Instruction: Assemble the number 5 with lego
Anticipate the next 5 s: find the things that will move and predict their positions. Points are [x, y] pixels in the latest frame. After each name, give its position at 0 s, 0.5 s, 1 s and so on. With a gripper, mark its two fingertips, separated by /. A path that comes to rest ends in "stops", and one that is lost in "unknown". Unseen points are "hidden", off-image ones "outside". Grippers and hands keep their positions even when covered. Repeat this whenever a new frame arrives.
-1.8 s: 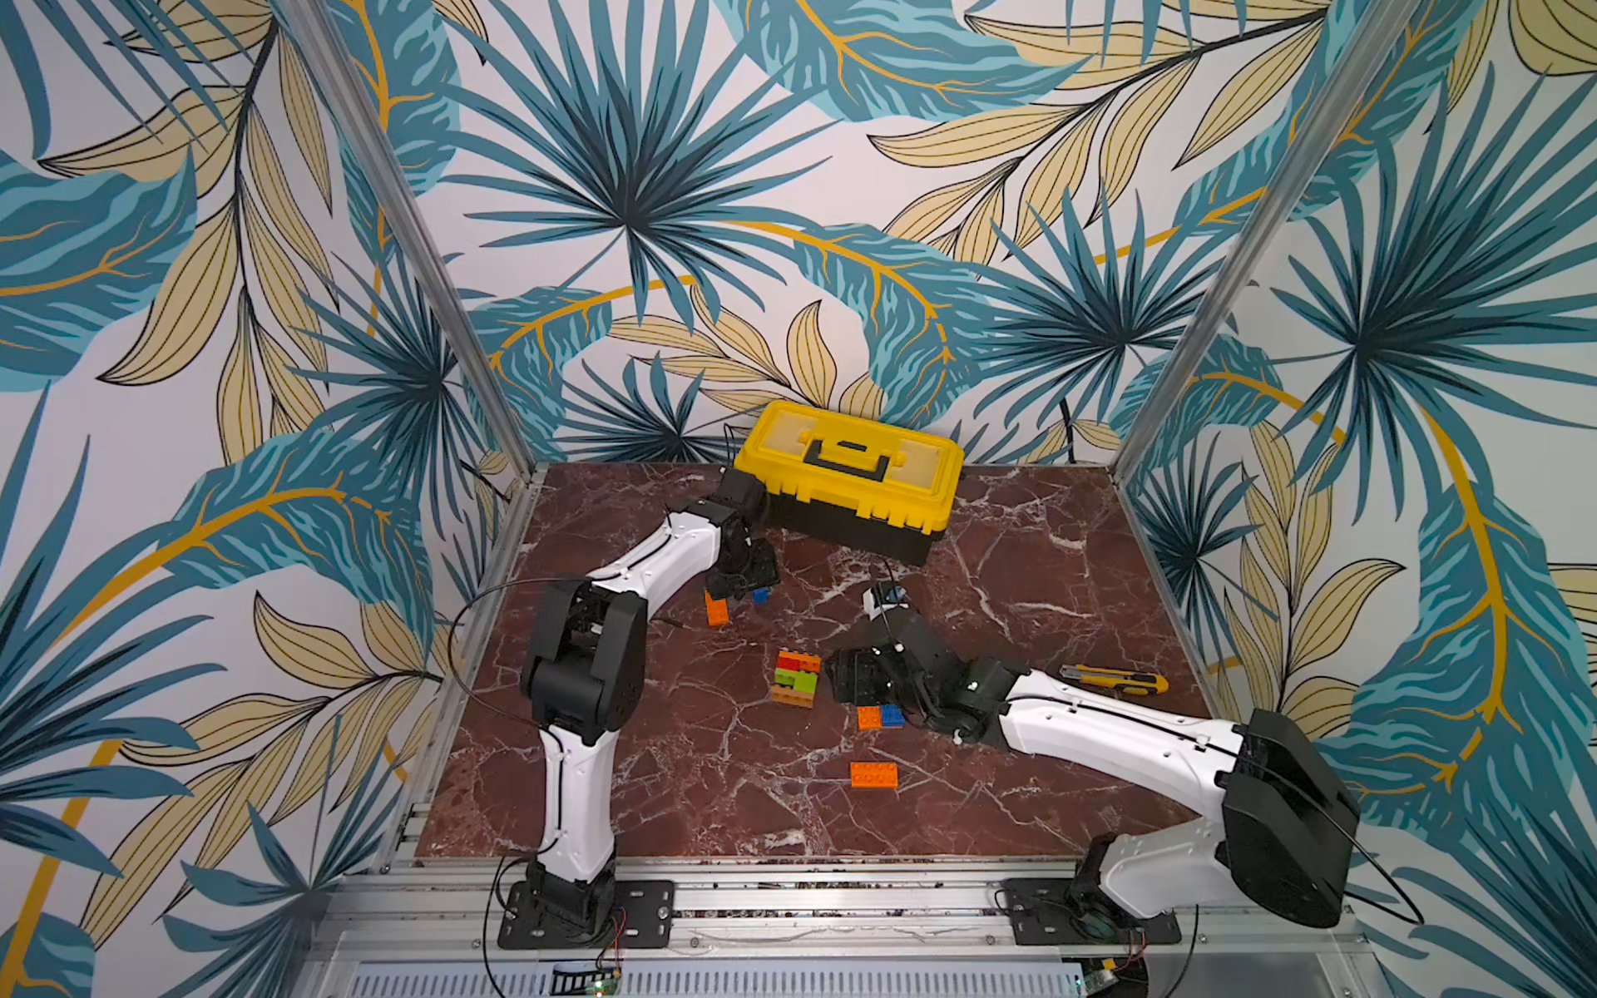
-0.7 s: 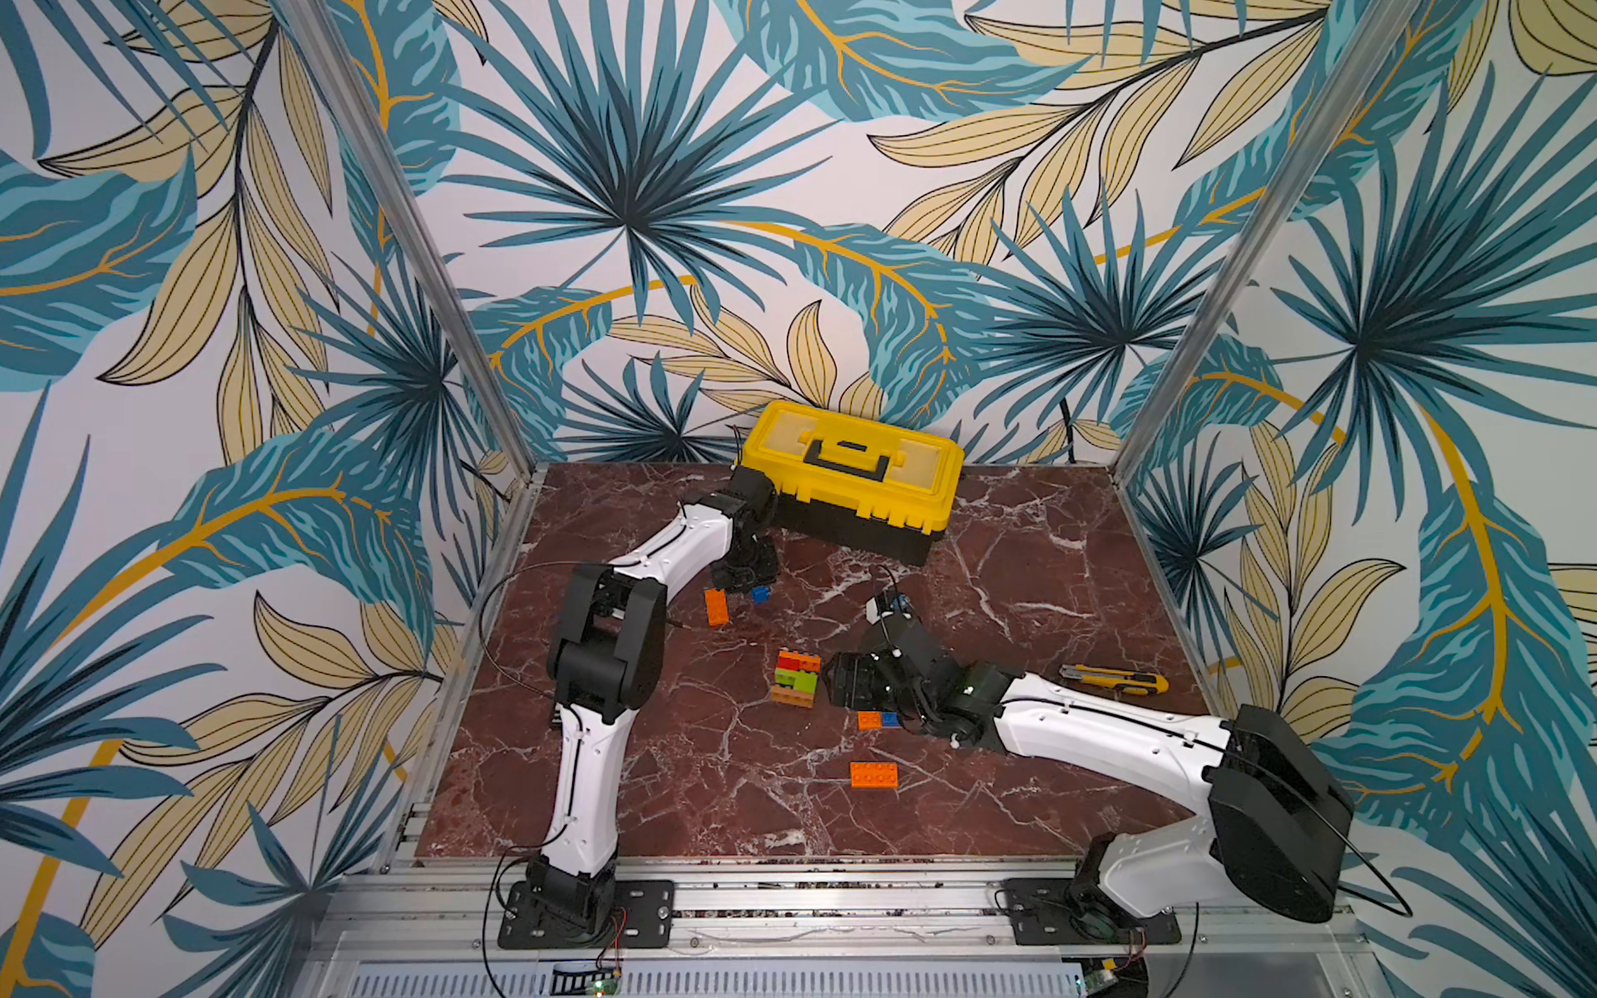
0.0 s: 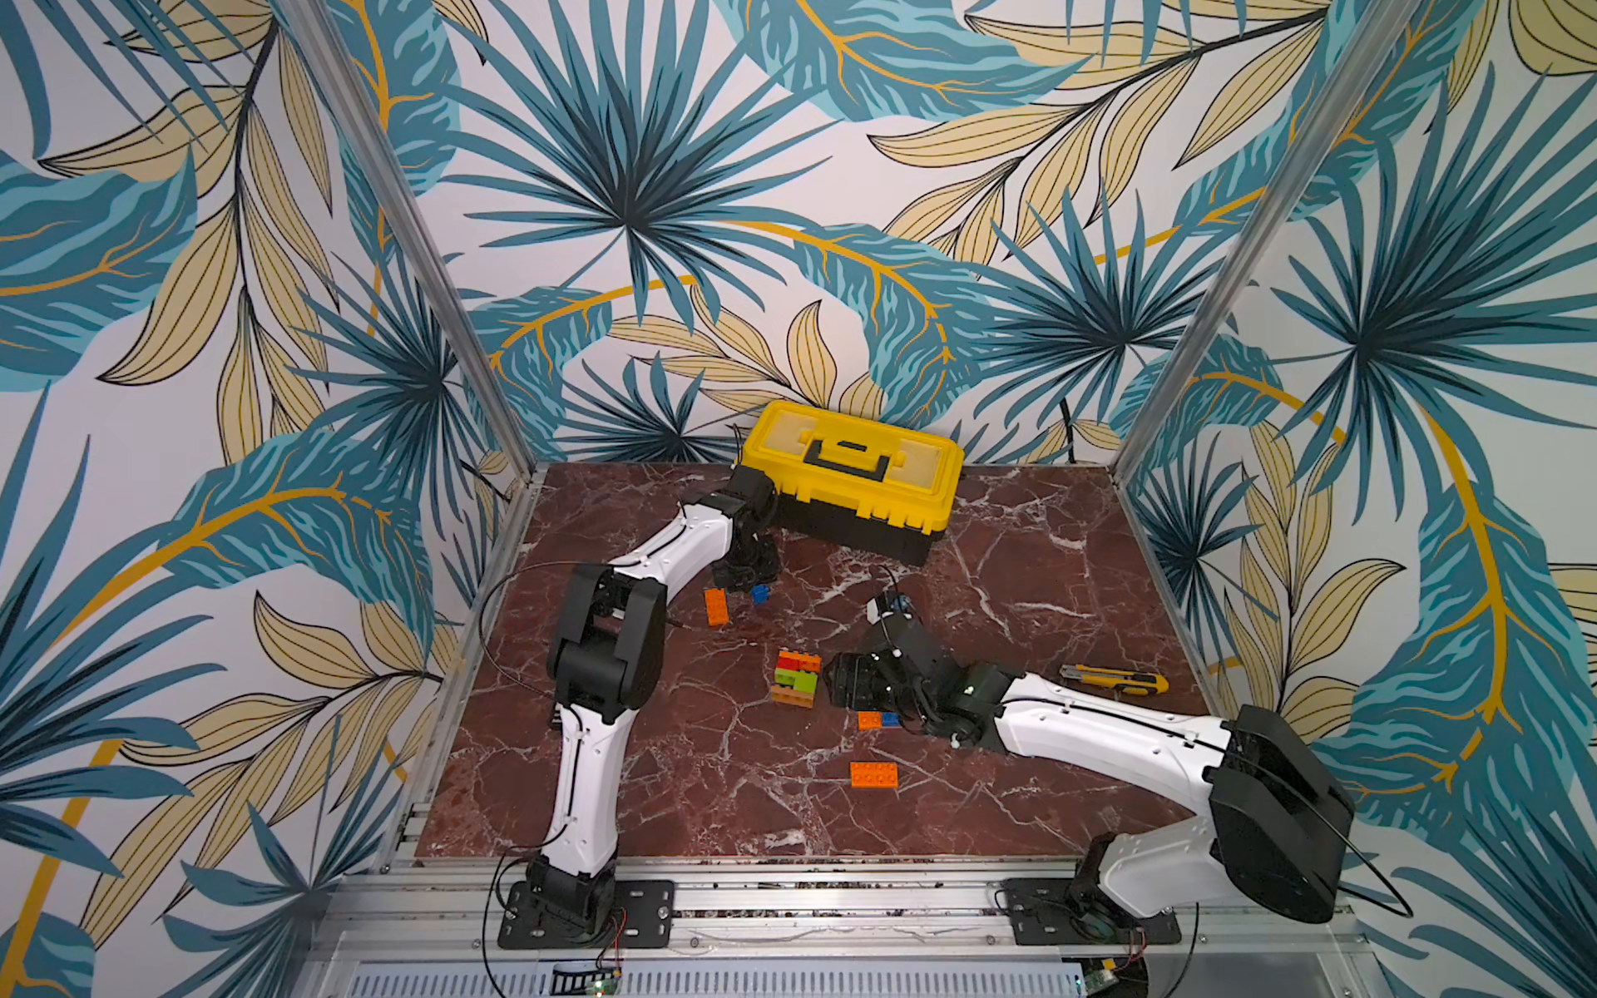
small blue lego brick: [761, 596] [759, 596] [769, 581] [804, 579] [830, 599] [833, 614] [833, 620] [833, 630] [861, 696] [871, 738] [868, 759]
robot's left gripper: [749, 585]/[769, 579] [749, 588]/[769, 583] [758, 582]/[771, 579] [801, 567]/[809, 561] [832, 598]/[838, 593] [832, 611]/[838, 607] [834, 615]/[840, 612] [829, 627]/[843, 619] [774, 649]/[809, 632] [751, 693]/[794, 673] [745, 694]/[792, 673]
robot's right gripper: [825, 672]/[874, 675] [826, 671]/[875, 674] [830, 666]/[879, 671] [875, 631]/[916, 642] [870, 630]/[894, 598] [837, 630]/[852, 582] [828, 629]/[835, 598] [830, 642]/[834, 617] [860, 704]/[863, 680] [872, 771]/[869, 747] [876, 784]/[873, 761]

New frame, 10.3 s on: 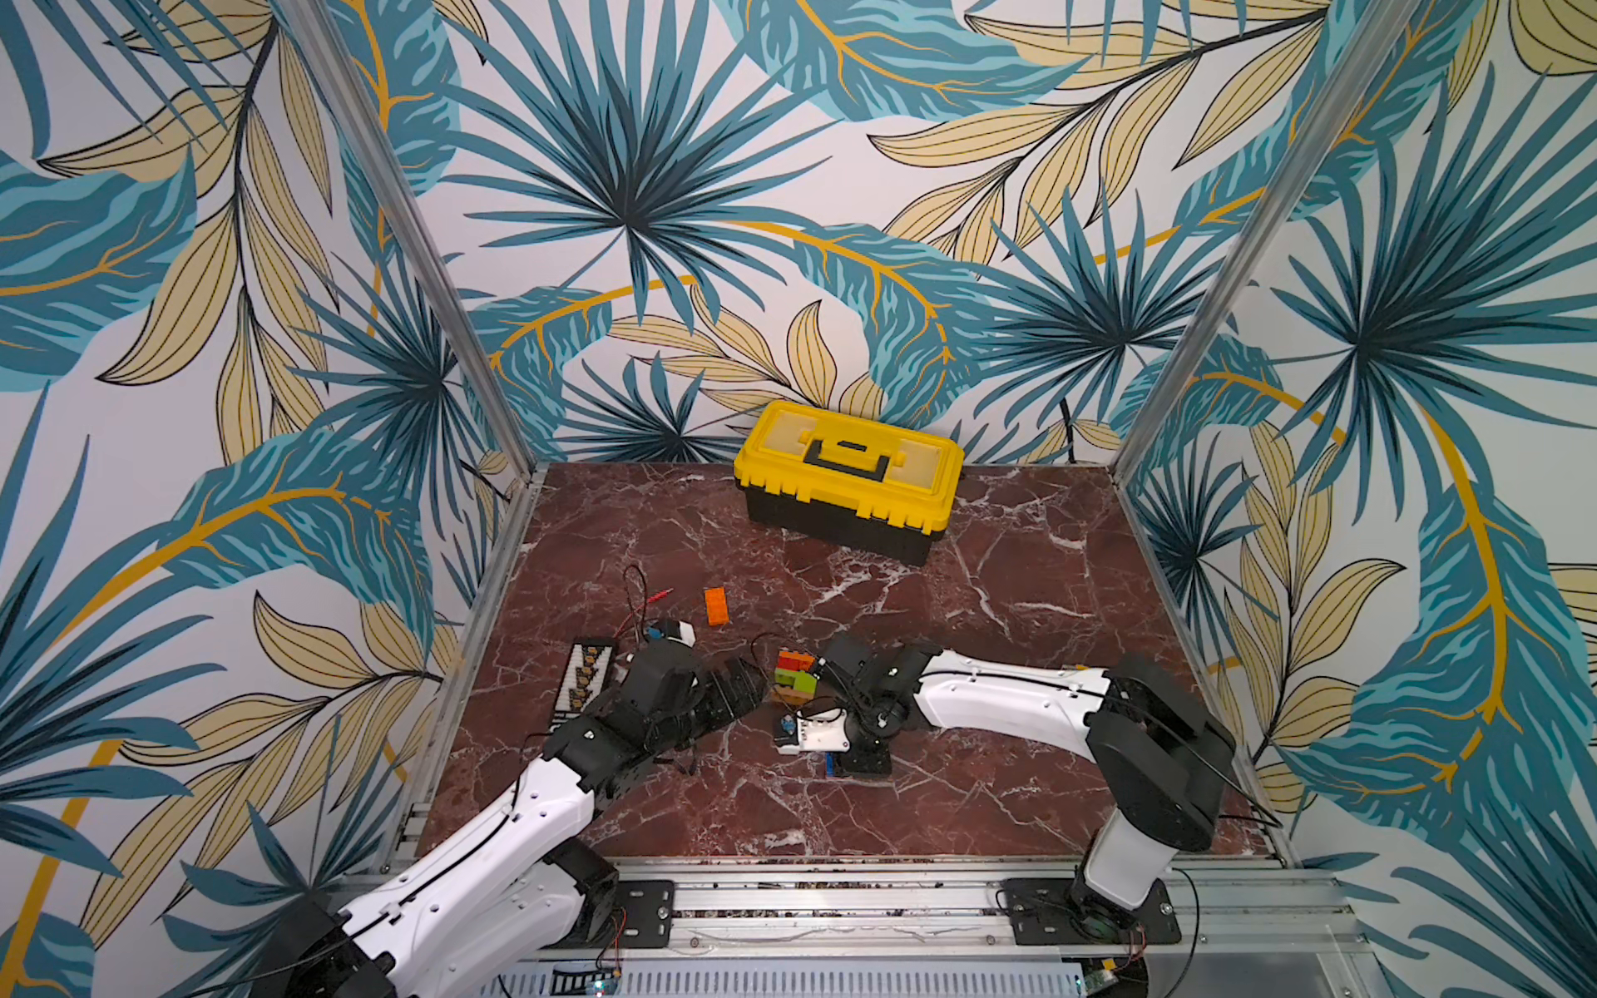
orange lego brick: [716, 606] [716, 606] [716, 606] [716, 606] [716, 606] [716, 606] [716, 606] [739, 608] [851, 619] hidden hidden
robot's left gripper: [714, 704]/[764, 675] [708, 704]/[758, 675] [694, 706]/[745, 675] [682, 694]/[737, 665] [696, 627]/[743, 611] [699, 603]/[741, 596] [704, 608]/[728, 606] [718, 595]/[737, 595] [836, 603]/[853, 613] [894, 657]/[904, 674] [922, 661]/[928, 679]
robot's right gripper: [839, 775]/[837, 753] [840, 776]/[838, 754] [841, 782]/[839, 750] [820, 740]/[834, 693] [811, 684]/[855, 665] [812, 678]/[860, 668] [810, 675]/[857, 667] [838, 664]/[887, 667] [946, 658]/[993, 686] [997, 685]/[1041, 724] [998, 693]/[1041, 734]

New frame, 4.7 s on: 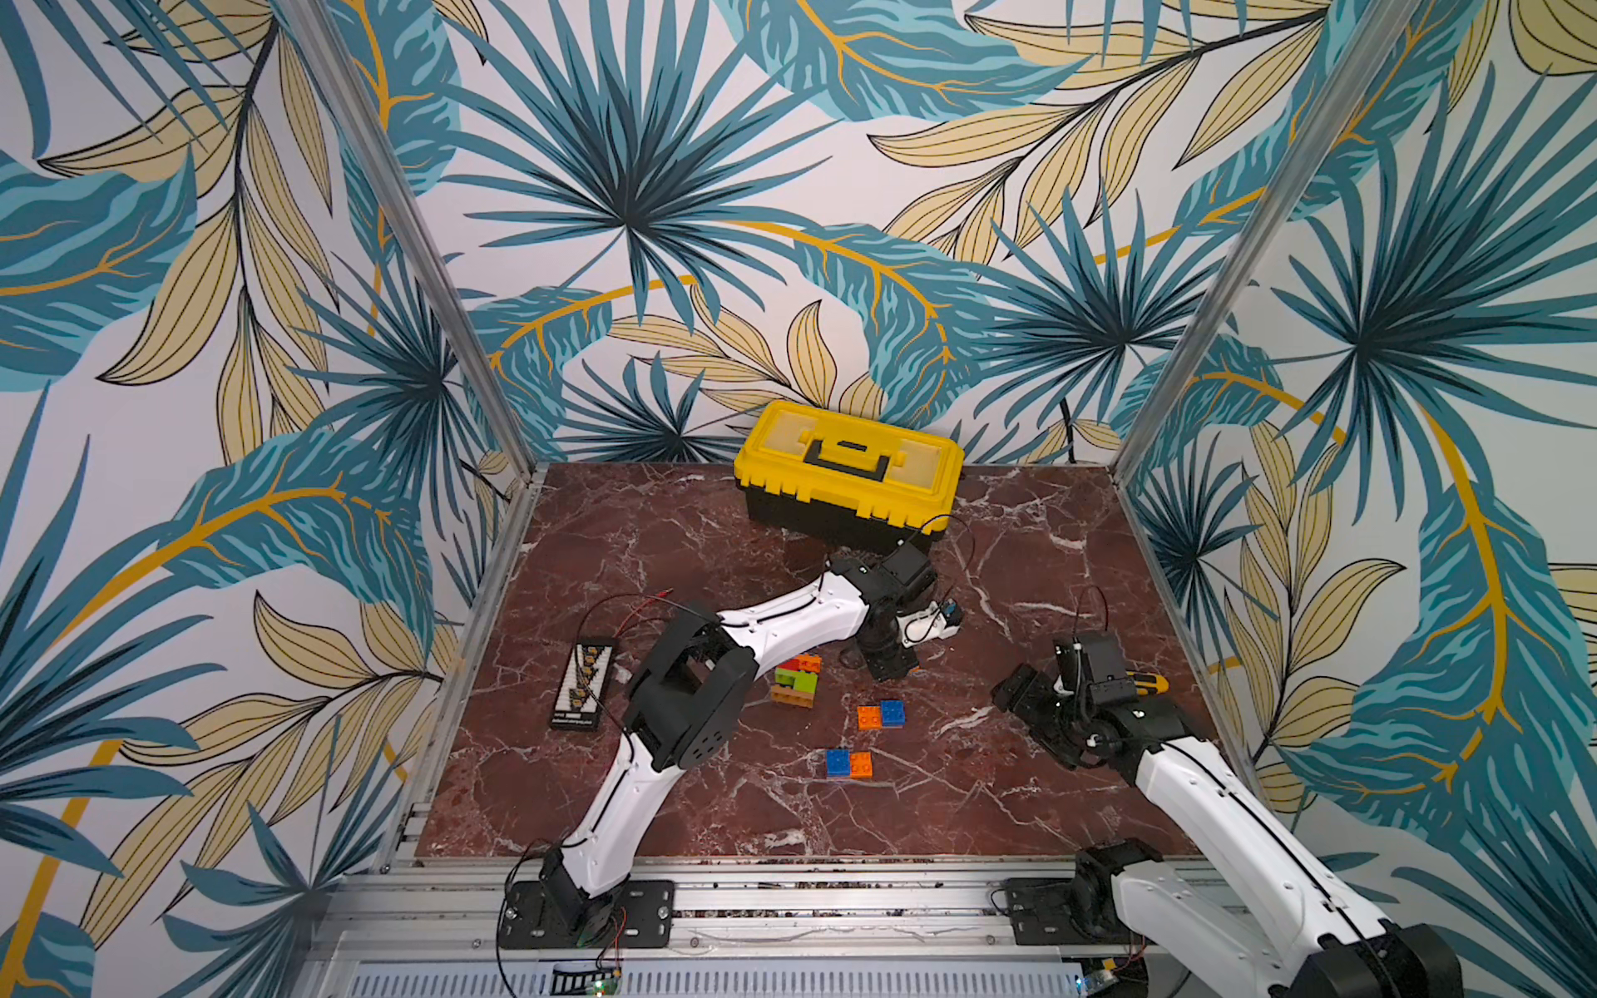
robot's left gripper: [896, 660]/[904, 678] [931, 674]/[935, 693] [942, 666]/[953, 700] [855, 594]/[899, 623] [750, 611]/[812, 620] [746, 643]/[805, 645] [746, 644]/[804, 646] [748, 647]/[806, 648] [753, 653]/[811, 654] [755, 674]/[811, 670] [748, 708]/[801, 696]
robot's right gripper: [994, 692]/[1037, 731] [1008, 692]/[1051, 734] [1009, 694]/[1051, 733] [960, 692]/[1010, 719] [925, 684]/[979, 699] [913, 693]/[967, 700] [915, 699]/[964, 704] [915, 697]/[965, 702] [919, 693]/[959, 697] [922, 692]/[964, 697] [858, 740]/[902, 740]

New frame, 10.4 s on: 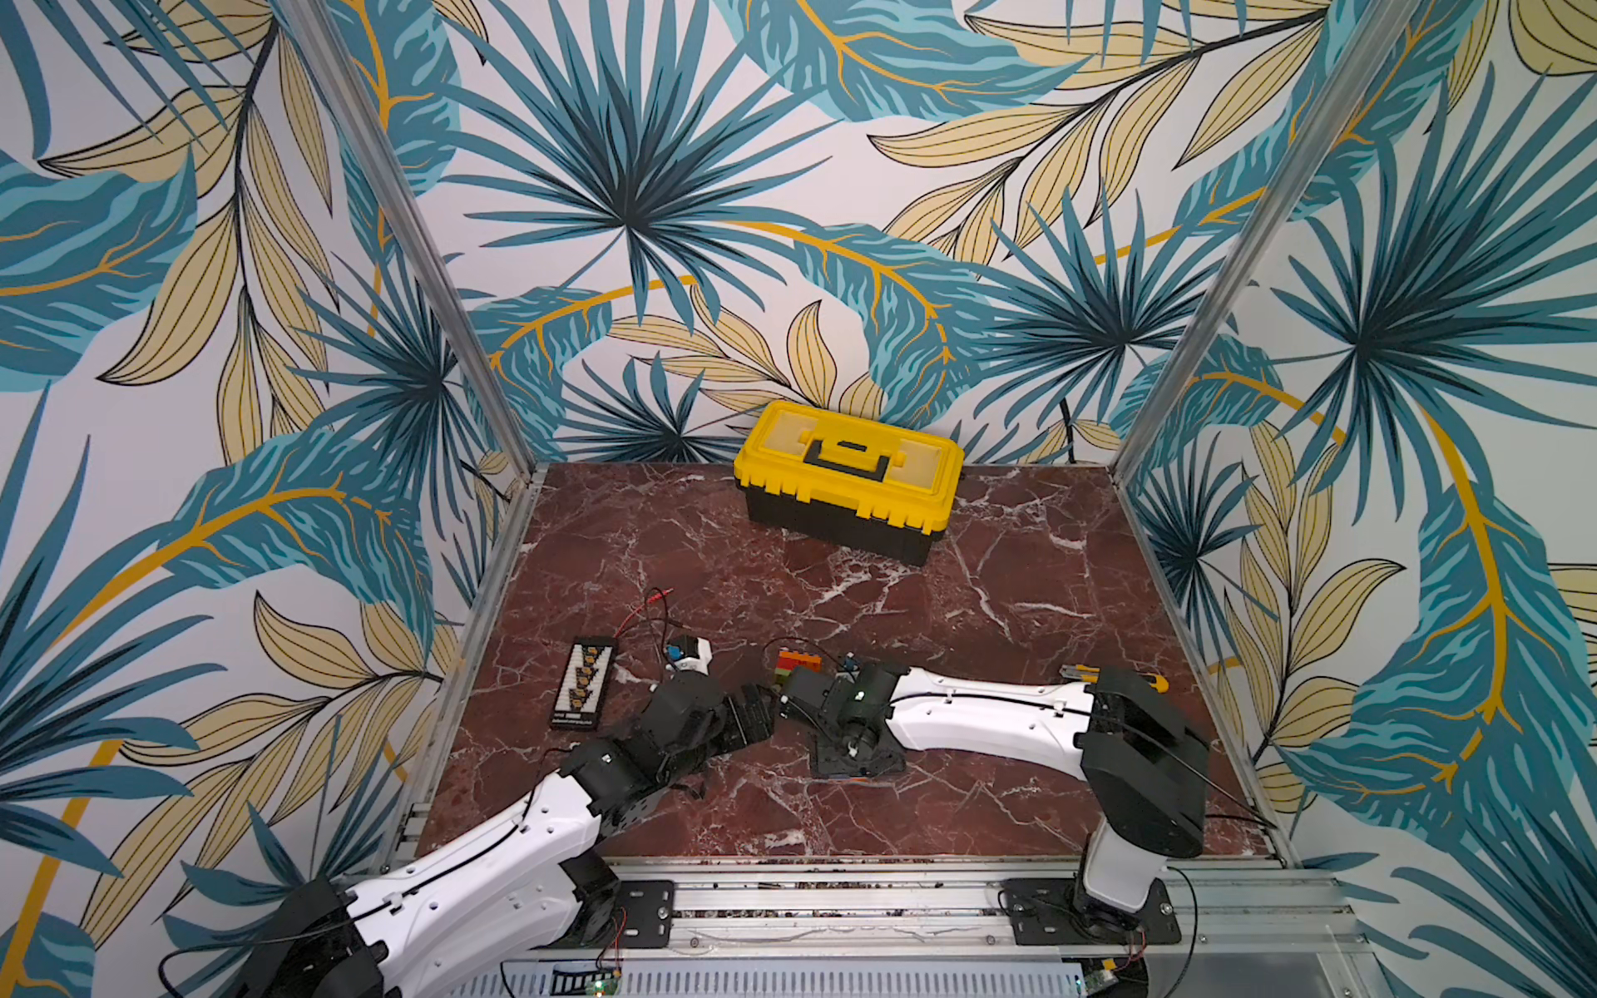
robot's left gripper: [719, 713]/[774, 696] [719, 713]/[774, 696] [719, 715]/[775, 698] [719, 715]/[775, 698] [719, 715]/[775, 698] [719, 715]/[775, 698] [719, 715]/[775, 698] [719, 714]/[775, 698] [719, 716]/[775, 700] [727, 716]/[784, 703] [762, 711]/[819, 704]
robot's right gripper: [825, 760]/[877, 756] [832, 751]/[880, 750] [838, 753]/[883, 752] [838, 755]/[883, 755] [838, 754]/[884, 752] [805, 752]/[871, 747] [812, 771]/[872, 761] [816, 768]/[868, 760] [822, 767]/[866, 760] [833, 746]/[879, 739] [870, 713]/[916, 713]

